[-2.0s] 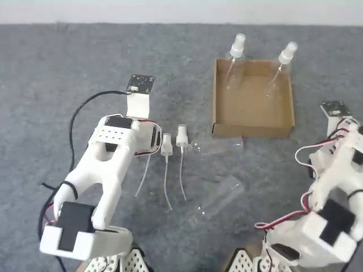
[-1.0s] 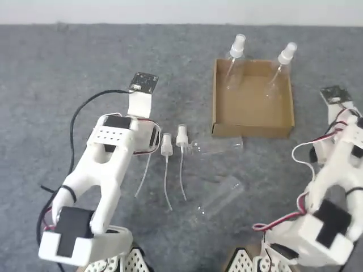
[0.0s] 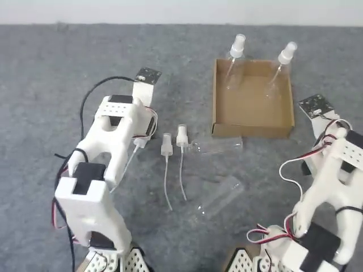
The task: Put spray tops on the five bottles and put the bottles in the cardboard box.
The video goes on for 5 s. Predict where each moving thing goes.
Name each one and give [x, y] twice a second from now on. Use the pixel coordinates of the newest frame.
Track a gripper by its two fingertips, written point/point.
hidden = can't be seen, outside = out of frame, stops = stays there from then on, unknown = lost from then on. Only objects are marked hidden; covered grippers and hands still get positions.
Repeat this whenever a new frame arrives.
white spray top with tube: [135, 151] hidden [87, 94] [85, 87] [104, 85] [131, 98] [149, 117] [157, 124] [160, 127] [165, 132] [167, 135]
clear plastic bottle: hidden hidden hidden [167, 155] [168, 155] [170, 155] [172, 155] [175, 153] stops
left gripper: [138, 133]/[150, 137] [129, 122]/[142, 126] [96, 92]/[113, 93] [65, 66]/[85, 61] [79, 61]/[99, 54] [113, 73]/[131, 67] [136, 95]/[152, 92] [144, 102]/[162, 102] [141, 102]/[160, 103] [136, 102]/[149, 104] [138, 103]/[149, 104]
right gripper: [305, 174]/[322, 162] [283, 157]/[303, 147] [214, 153]/[234, 139] [162, 159]/[183, 138] [152, 161]/[173, 138] [152, 161]/[170, 137] [153, 161]/[170, 137] [154, 156]/[172, 132] [156, 152]/[175, 130] stops

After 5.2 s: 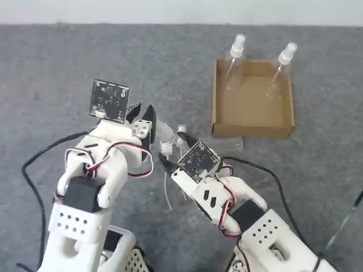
white spray top with tube: [167, 135] [162, 130] [164, 129] [165, 124] [166, 114] [166, 105] [173, 107] [231, 77] [259, 60] [245, 68] [239, 68]
clear plastic bottle: [176, 154] [175, 152] [175, 152] [175, 147] [173, 138] [172, 129] [176, 129] [227, 100] [252, 78] [240, 84] [236, 86]
left gripper: [140, 103]/[151, 104] [115, 87]/[127, 87] [133, 97]/[144, 99] [143, 108]/[159, 113] [149, 118]/[171, 129] [154, 129]/[184, 145] [157, 133]/[190, 152] [157, 134]/[191, 149] [148, 131]/[160, 136] [147, 130]/[152, 132] [147, 130]/[151, 132]
right gripper: [159, 153]/[177, 132] [157, 152]/[176, 131] [157, 152]/[176, 131] [157, 146]/[177, 126] [156, 136]/[179, 119] [155, 126]/[181, 111] [158, 124]/[186, 112] [213, 94]/[242, 89] [240, 68]/[267, 70] [229, 75]/[256, 74] [225, 78]/[252, 75]

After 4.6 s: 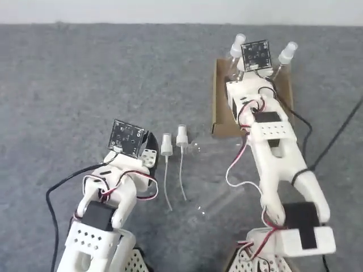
white spray top with tube: [241, 70] [239, 68] [237, 66] [235, 64] [235, 64] [235, 64] [235, 64] hidden hidden hidden hidden
right gripper: [226, 78]/[252, 76] [225, 78]/[251, 75] [225, 78]/[250, 74] [224, 78]/[250, 74] [224, 78]/[250, 74] [224, 78]/[250, 74] [224, 78]/[253, 73] [224, 79]/[261, 72] [224, 79]/[265, 72] [221, 81]/[270, 71] [224, 86]/[272, 76]

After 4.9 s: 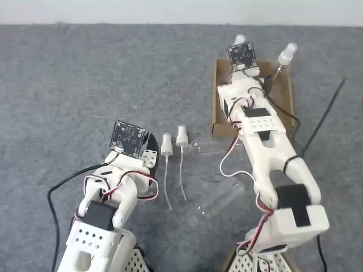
left gripper: [147, 132]/[151, 133] [147, 132]/[151, 133] [147, 132]/[151, 133] [141, 130]/[145, 131] [118, 125]/[122, 126] [104, 122]/[108, 122] [104, 122]/[108, 122] [104, 122]/[108, 122] [119, 127]/[124, 127] [143, 136]/[150, 136] [149, 140]/[158, 142]
right gripper: [222, 84]/[271, 74] [230, 92]/[277, 84] [238, 101]/[284, 95] [215, 162]/[246, 151] [207, 200]/[229, 184] [208, 209]/[225, 194] [206, 202]/[221, 189] [235, 183]/[252, 172] [283, 168]/[301, 160] [309, 169]/[327, 161] [310, 170]/[328, 162]

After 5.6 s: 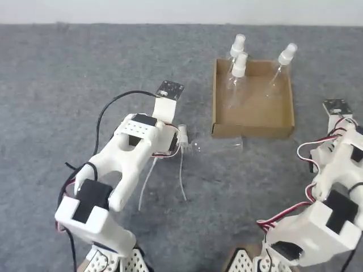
white spray top with tube: [154, 163] [152, 165] [139, 167] [136, 168] [136, 168] [132, 163] [116, 135] [99, 108] [103, 95] [124, 94] [145, 115]
clear plastic bottle: hidden hidden hidden hidden hidden hidden hidden [181, 144] [167, 160] stops
left gripper: [155, 146]/[168, 150] [154, 147]/[167, 150] [140, 148]/[153, 151] [136, 149]/[149, 151] [135, 149]/[149, 152] [131, 144]/[145, 146] [111, 117]/[126, 118] [90, 91]/[107, 90] [82, 75]/[100, 69] [104, 73]/[121, 67] [132, 97]/[148, 94]
right gripper: [311, 171]/[328, 163] [311, 171]/[328, 163] [314, 167]/[331, 158] [313, 162]/[329, 155] [310, 159]/[327, 151] [295, 155]/[313, 147] [231, 153]/[251, 139] [167, 151]/[189, 131] [149, 162]/[168, 143] stops

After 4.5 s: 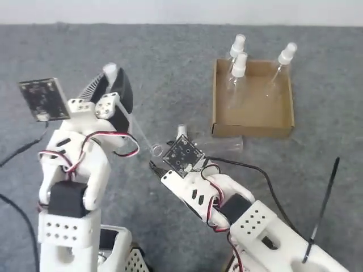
white spray top with tube: [124, 94] [145, 115] [150, 130] [159, 139] [157, 143] [159, 145] [160, 146] [158, 144] [159, 143] [162, 142] [181, 109]
clear plastic bottle: [167, 160] [167, 160] [167, 160] [169, 159] [167, 159] [168, 160] [169, 160] [169, 159] [168, 159] [171, 158] [187, 129]
left gripper: [104, 73]/[121, 67] [132, 97]/[148, 94] [138, 113]/[155, 113] [143, 118]/[163, 120] [120, 106]/[140, 107] [129, 110]/[148, 112] [135, 113]/[154, 115] [126, 108]/[146, 109] [122, 117]/[141, 119] [128, 123]/[147, 127] [128, 121]/[148, 125]
right gripper: [150, 162]/[167, 142] [150, 162]/[168, 142] [150, 162]/[168, 144] [151, 159]/[171, 142] [151, 158]/[170, 143] [152, 160]/[172, 144] [152, 162]/[172, 145] [152, 160]/[172, 144] [152, 159]/[172, 144] [155, 157]/[175, 143] [170, 123]/[194, 112]

